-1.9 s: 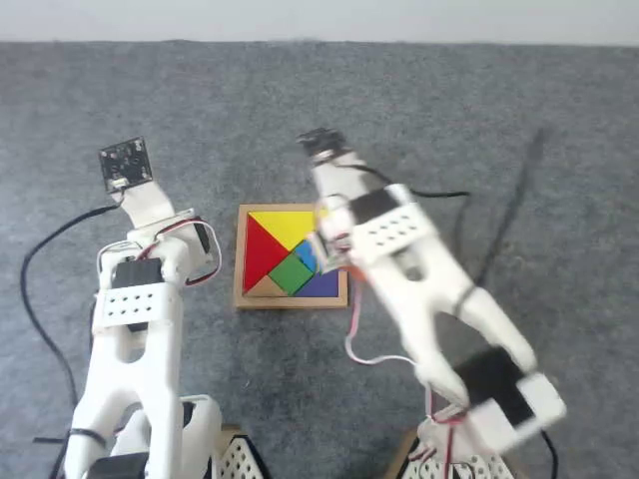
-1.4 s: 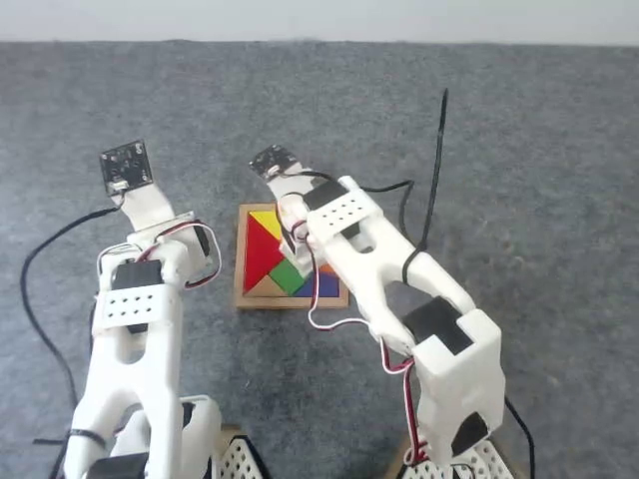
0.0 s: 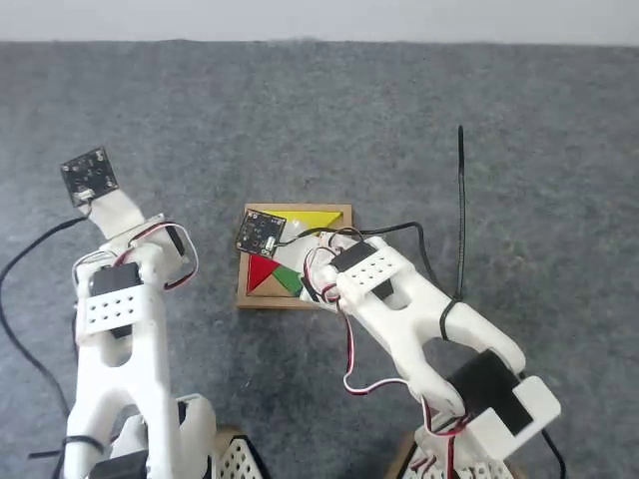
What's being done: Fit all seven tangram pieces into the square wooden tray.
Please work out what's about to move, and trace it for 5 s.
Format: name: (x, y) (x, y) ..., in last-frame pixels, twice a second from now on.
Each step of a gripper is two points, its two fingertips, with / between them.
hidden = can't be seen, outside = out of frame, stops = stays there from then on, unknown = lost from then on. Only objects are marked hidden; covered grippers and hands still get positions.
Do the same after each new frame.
orange parallelogram tangram piece: (329, 252) (326, 246) (338, 253) (325, 271) (335, 271) (360, 260) (364, 259) (366, 257) (368, 255) (372, 254) (376, 252)
right gripper: (326, 262)/(333, 243) (323, 256)/(338, 242) (330, 253)/(350, 247) (317, 267)/(336, 263) (323, 264)/(341, 260) (345, 247)/(359, 242) (370, 239)/(382, 232) (362, 243)/(374, 234) (356, 246)/(370, 235) (361, 244)/(375, 232) (366, 242)/(381, 229)

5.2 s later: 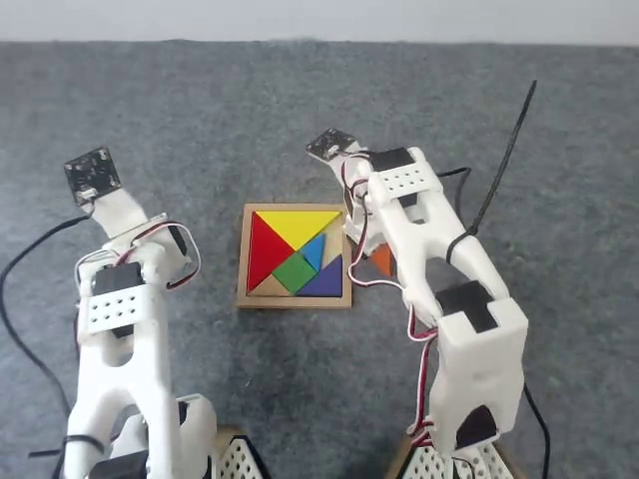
orange parallelogram tangram piece: (377, 251) (340, 244) (331, 241) (332, 239) (334, 238) (334, 237) hidden hidden hidden (332, 242) hidden
left gripper: (154, 266)/(162, 262) (154, 266)/(162, 262) (154, 266)/(162, 262) (154, 266)/(162, 262) (199, 262)/(207, 261) (263, 255)/(271, 256) (310, 242)/(317, 244) (318, 235)/(326, 237) (323, 231)/(331, 234) (326, 231)/(334, 234) (316, 246)/(324, 249)
right gripper: (367, 242)/(383, 228) (330, 238)/(350, 233) (321, 236)/(342, 234) (321, 236)/(342, 234) (390, 231)/(411, 231) (444, 239)/(466, 242) (473, 265)/(494, 269) (484, 273)/(504, 279) stops

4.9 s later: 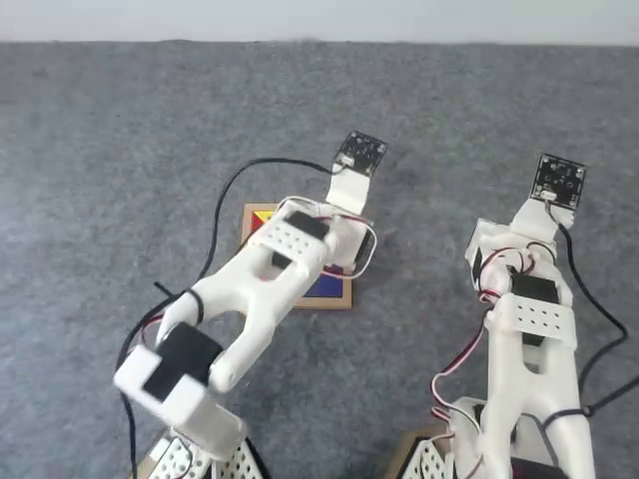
left gripper: (324, 242)/(332, 245) (283, 259)/(291, 261) (201, 266)/(209, 266) (187, 316)/(195, 317) (181, 335)/(189, 336) (176, 337)/(184, 338) stops
right gripper: (485, 273)/(505, 279) (485, 276)/(501, 281) (440, 274)/(449, 270) (427, 311)/(436, 308) (424, 330)/(433, 327) stops

